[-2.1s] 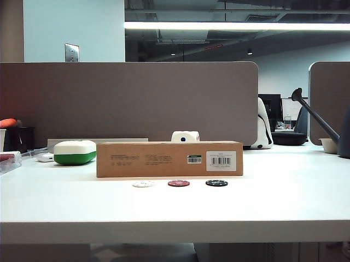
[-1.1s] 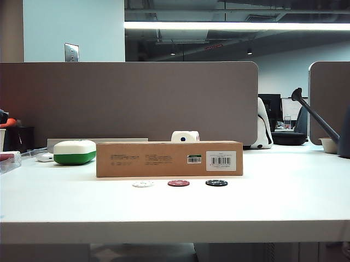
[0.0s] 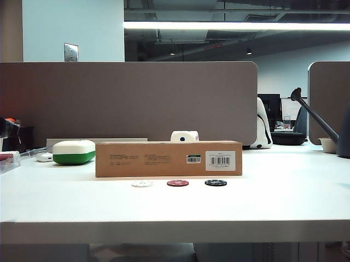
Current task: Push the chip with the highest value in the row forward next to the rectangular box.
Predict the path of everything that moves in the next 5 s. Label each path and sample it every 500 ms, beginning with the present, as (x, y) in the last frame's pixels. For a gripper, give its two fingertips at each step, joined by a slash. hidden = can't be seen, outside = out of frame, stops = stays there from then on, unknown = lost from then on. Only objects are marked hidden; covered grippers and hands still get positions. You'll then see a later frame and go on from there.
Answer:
black poker chip: (217, 183) (217, 183) (217, 183) (216, 183) (215, 183) (214, 182) (212, 180) (213, 179) (213, 179) stops
robot's right gripper: outside (231, 140)/(231, 140) (214, 187)/(214, 187) (223, 185)/(223, 185) (219, 184)/(219, 184) (216, 184)/(216, 184) (211, 184)/(211, 184) (211, 182)/(211, 182) (212, 182)/(212, 182) (218, 181)/(218, 181) (216, 178)/(216, 178)

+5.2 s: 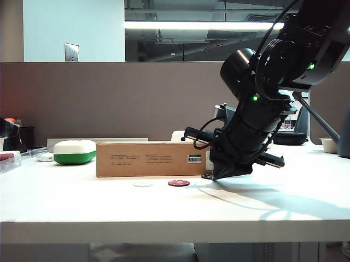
robot's left gripper: (13, 129)/(13, 129) (13, 129)/(13, 129) (12, 125)/(12, 125) outside outside stops
robot's right gripper: (215, 178)/(215, 178) (214, 177)/(214, 177) (223, 147)/(223, 147) (210, 68)/(210, 68) (223, 19)/(223, 19) (231, 23)/(231, 23) (231, 24)/(231, 24) (263, 27)/(263, 27) (330, 74)/(330, 74) outside outside

